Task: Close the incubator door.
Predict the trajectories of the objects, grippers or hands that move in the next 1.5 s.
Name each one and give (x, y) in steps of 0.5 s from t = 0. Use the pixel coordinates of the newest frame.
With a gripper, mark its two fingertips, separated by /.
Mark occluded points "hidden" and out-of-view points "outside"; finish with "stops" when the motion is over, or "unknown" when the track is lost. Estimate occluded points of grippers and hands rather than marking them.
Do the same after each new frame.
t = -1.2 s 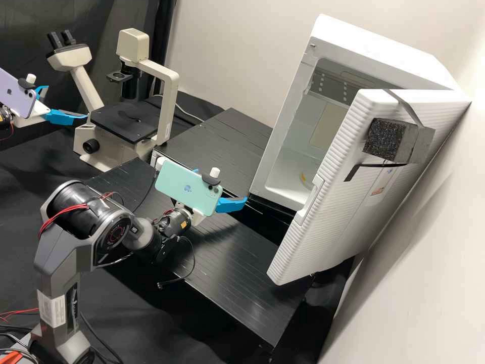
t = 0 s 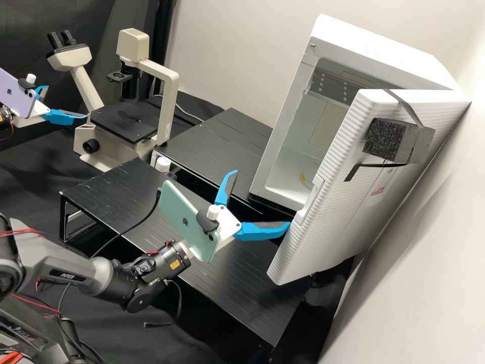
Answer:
white incubator door: (365, 177) (367, 179) (364, 176) (356, 160)
right gripper with blue fingers: (290, 223)/(236, 171) (310, 256)/(261, 192) (315, 264)/(271, 200) (292, 219)/(242, 166)

